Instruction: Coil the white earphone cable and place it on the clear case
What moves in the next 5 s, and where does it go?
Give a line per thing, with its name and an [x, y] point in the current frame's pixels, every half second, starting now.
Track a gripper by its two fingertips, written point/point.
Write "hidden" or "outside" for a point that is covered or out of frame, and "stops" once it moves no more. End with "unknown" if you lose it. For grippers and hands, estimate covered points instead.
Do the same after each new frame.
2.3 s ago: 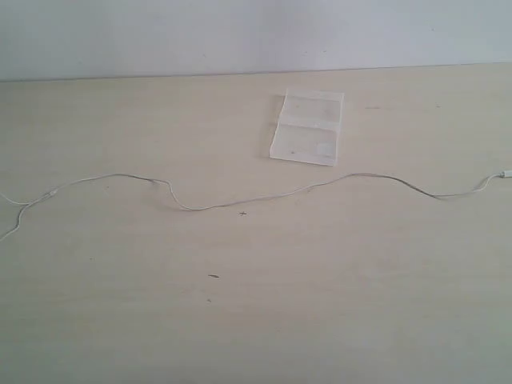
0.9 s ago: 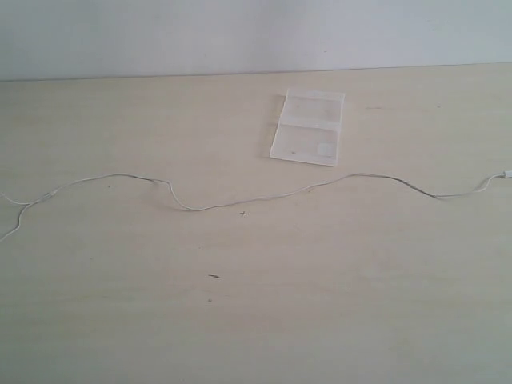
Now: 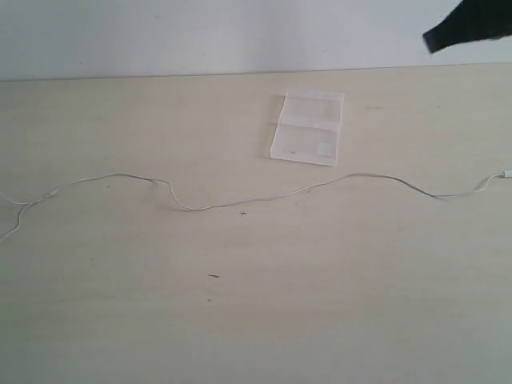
white earphone cable: [224, 205] [224, 205] [224, 205] [224, 205] [224, 204] [205, 158] [207, 122] [330, 130] [292, 164] [332, 161] [360, 149]
robot's right gripper: [461, 27]/[461, 27] [288, 180]/[288, 179] [191, 215]/[199, 193] [164, 218]/[180, 201] [165, 213]/[180, 198] [156, 108]/[157, 108] outside outside outside outside outside

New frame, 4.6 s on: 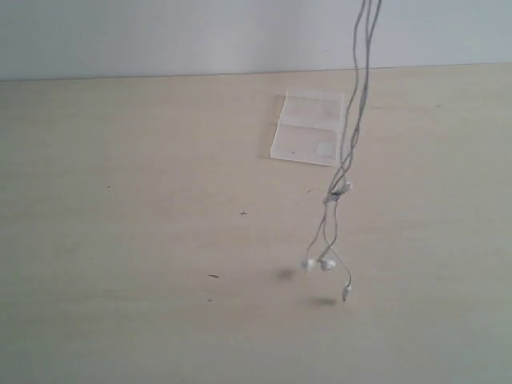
white earphone cable: [346, 158] [364, 147] [290, 180] [345, 151] [342, 151] [304, 166] [355, 146] [342, 155] [329, 164] [302, 151] [263, 130]
robot's left gripper: outside outside outside [239, 41]/[275, 92] [334, 58]/[376, 113] [367, 91]/[408, 150] [376, 100]/[397, 130] [376, 100]/[399, 135] [394, 167]/[394, 168] [367, 126]/[368, 127] [313, 73]/[313, 74]

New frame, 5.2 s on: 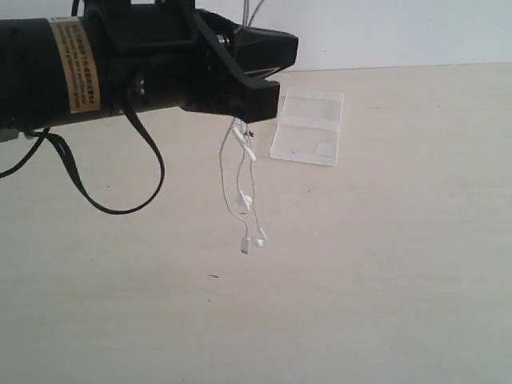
white earphone cable: [246, 124] [210, 128] [174, 131] [160, 129] [163, 141] [167, 149] [171, 147] [178, 139] [183, 138] [179, 137] [176, 137]
robot's left gripper: [301, 50]/[301, 50] [243, 30]/[244, 30] outside outside outside outside outside [222, 13]/[223, 14] [229, 28]/[229, 29] [213, 23]/[214, 24] [200, 40]/[200, 41]
robot's right gripper: outside outside [293, 0]/outside [168, 120]/[211, 54] [174, 114]/[209, 61] [146, 179]/[157, 113] [146, 183]/[158, 118] [161, 208]/[166, 141] [164, 206]/[168, 140] [164, 200]/[172, 136] [158, 203]/[166, 138]

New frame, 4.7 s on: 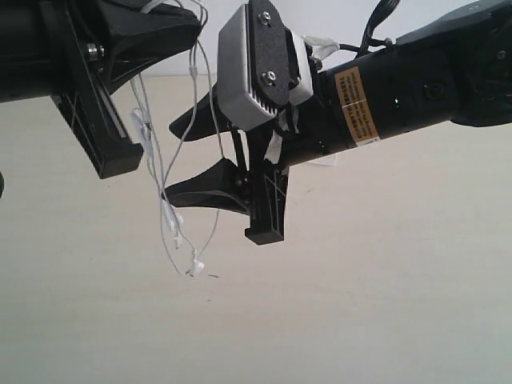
white earphone cable: [176, 138] [177, 135] [177, 132] [179, 130] [183, 129] [182, 125] [179, 118] [184, 116] [193, 116] [207, 115] [218, 102]
robot's left gripper: [204, 27]/[204, 28] [209, 49]/[209, 50] [221, 38]/[221, 39] [218, 22]/[218, 22] [214, 14]/[214, 15] outside/[208, 0] outside outside [161, 12]/[161, 12] [151, 61]/[151, 61] [162, 72]/[162, 72]
robot's right gripper: [163, 199]/[171, 134] [157, 205]/[165, 141] [145, 203]/[160, 148] [126, 168]/[149, 127] [136, 173]/[156, 140] [145, 167]/[161, 144] [142, 149]/[159, 129] [151, 137]/[153, 136] [182, 138]/[184, 137] [209, 129]/[211, 128] [236, 111]/[237, 110]

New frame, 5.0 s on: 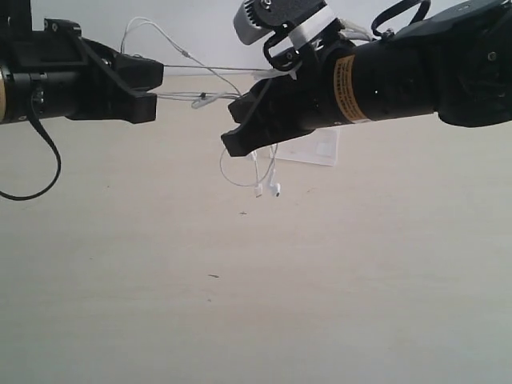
white earphone cable: [218, 102] [271, 88] [316, 67] [319, 84] [309, 116] [307, 124] stops
robot's left gripper: [162, 72]/[162, 72] [145, 89]/[202, 116] [168, 90]/[191, 105] [152, 37]/[153, 37] [150, 29]/[150, 30] [150, 29]/[150, 29] [153, 21]/[153, 21] [153, 21]/[153, 21] [154, 20]/[154, 20] [154, 18]/[155, 18] [158, 19]/[158, 19]
robot's right gripper: [236, 111]/[237, 110] [253, 93]/[255, 93] [333, 22]/[335, 22] [323, 63]/[325, 64] [316, 99]/[318, 100] [308, 105]/[309, 105] [316, 108]/[317, 108] [304, 112]/[327, 116] [304, 109]/[333, 111] [302, 127]/[337, 119] [290, 111]/[322, 98]

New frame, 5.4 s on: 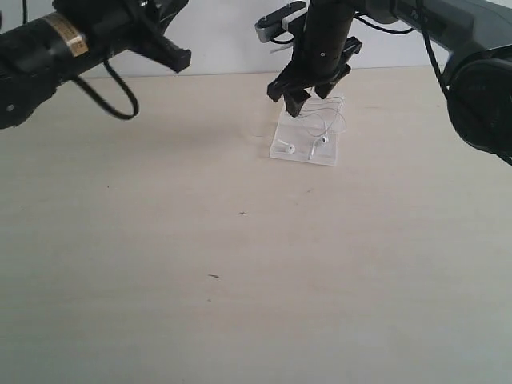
white earphone cable: [310, 127] [310, 127] [310, 127] [310, 126] [310, 125] [310, 124] [310, 123] [310, 120] [310, 119] [310, 118] [311, 114]
robot's left gripper: outside outside [239, 47]/[263, 77] [248, 78]/[267, 108] [258, 79]/[277, 108] [284, 90]/[302, 120] [285, 87]/[294, 99] [286, 81]/[296, 93] [280, 82]/[300, 109] [283, 86]/[295, 100] [281, 83]/[282, 83]
robot's right gripper: [292, 113]/[321, 96] [293, 113]/[322, 96] [292, 111]/[324, 97] [280, 112]/[313, 103] [284, 94]/[318, 85] [275, 95]/[310, 88] [277, 89]/[312, 83] [278, 82]/[313, 74] [276, 74]/[311, 66] [270, 71]/[305, 64] [269, 60]/[305, 53]

